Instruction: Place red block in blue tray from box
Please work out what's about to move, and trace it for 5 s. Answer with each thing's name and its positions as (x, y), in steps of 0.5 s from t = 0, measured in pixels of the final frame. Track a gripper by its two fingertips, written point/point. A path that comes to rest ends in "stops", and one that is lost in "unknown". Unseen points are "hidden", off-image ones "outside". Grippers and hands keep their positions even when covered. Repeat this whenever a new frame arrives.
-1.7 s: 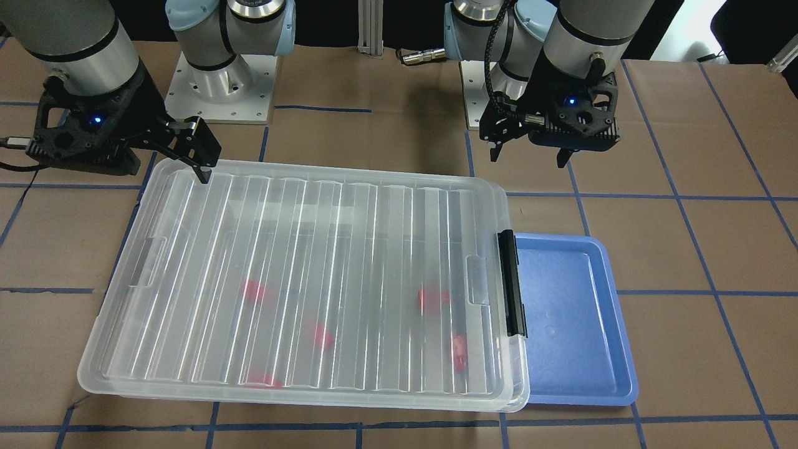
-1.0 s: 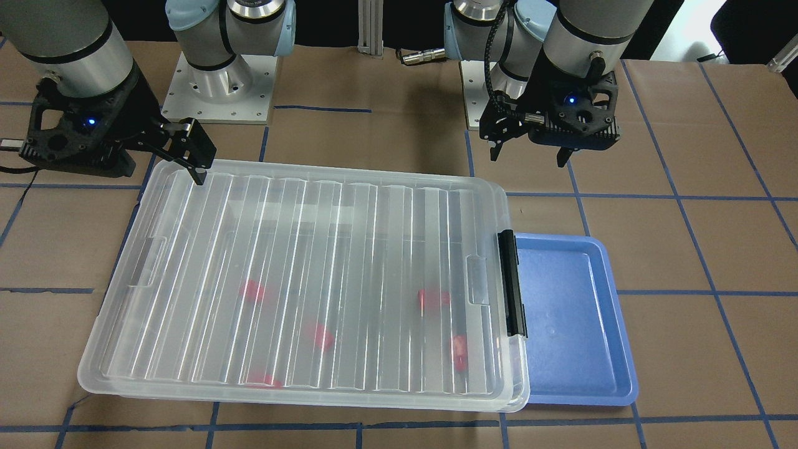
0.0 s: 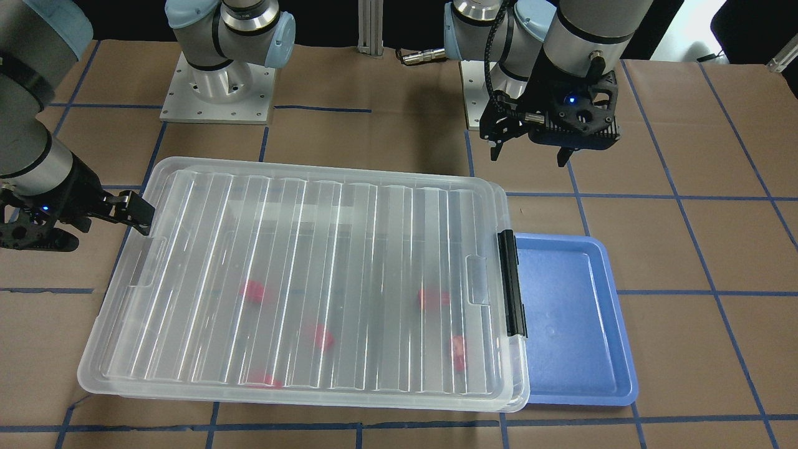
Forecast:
clear ribbed plastic lid: (311, 279) (300, 279) (279, 277) (231, 273) (200, 271) (187, 271) stops
red block: (433, 299) (433, 299) (433, 299) (433, 299) (433, 299) (433, 299) (433, 299) (433, 299) (433, 300) (435, 304) (447, 290)
robot's left gripper: (556, 163)/(495, 157) (556, 163)/(495, 158) (553, 172)/(494, 161) (541, 196)/(490, 168) (509, 237)/(473, 194) (458, 281)/(444, 234) (448, 304)/(440, 258) (441, 317)/(434, 274) (435, 328)/(429, 287) (434, 317)/(432, 297) (445, 298)/(442, 281)
robot's right gripper: (147, 229)/(91, 226) (147, 233)/(93, 232) (120, 230)/(65, 233) (70, 220)/(13, 223) (32, 208)/outside outside (35, 178)/outside (152, 171)/(86, 160) (201, 170)/(138, 163) stops

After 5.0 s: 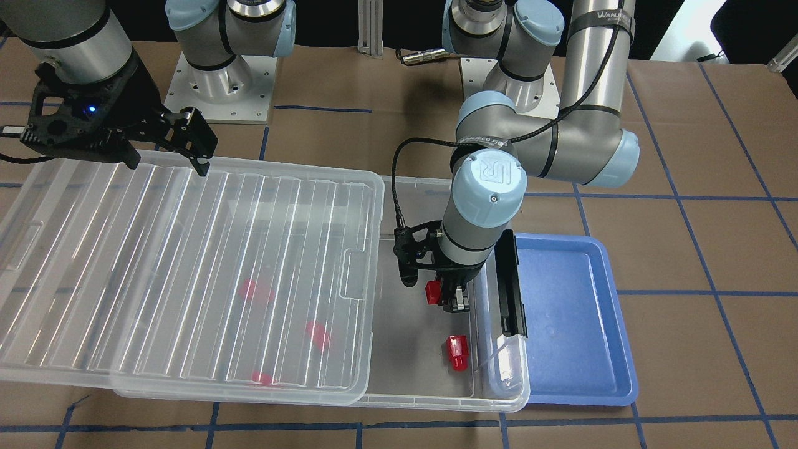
clear ribbed plastic lid: (187, 271) (187, 271) (187, 271) (187, 271) (189, 271) (197, 271) (206, 271) (235, 273) (265, 276) (279, 277) (293, 278)
red block: (441, 292) (510, 268) (559, 257) (559, 279) (559, 296) (554, 298) stops
robot's left gripper: (444, 301)/(440, 284) (503, 266)/(496, 247) (572, 269)/(565, 251) (565, 297)/(561, 280) (560, 304)/(557, 288) (555, 306)/(551, 289) (559, 316)/(551, 280) (575, 292)/(560, 248) (575, 243)/(553, 195) (560, 214)/(522, 171) (566, 189)/(508, 170)
robot's right gripper: (203, 171)/(140, 164) (194, 173)/(130, 166) (92, 182)/(26, 177) outside outside (12, 215)/outside (36, 212)/outside (67, 213)/(22, 211) (97, 214)/(52, 215) (123, 216)/(77, 218) (118, 213)/(69, 215)

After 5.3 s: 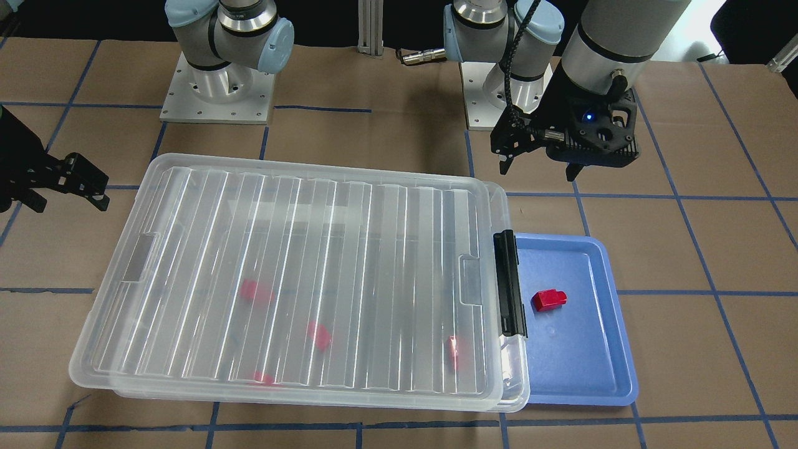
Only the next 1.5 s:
robot's right gripper: (106, 206)/(48, 207) (141, 189)/(73, 185) (194, 180)/(126, 176) (201, 180)/(133, 178)

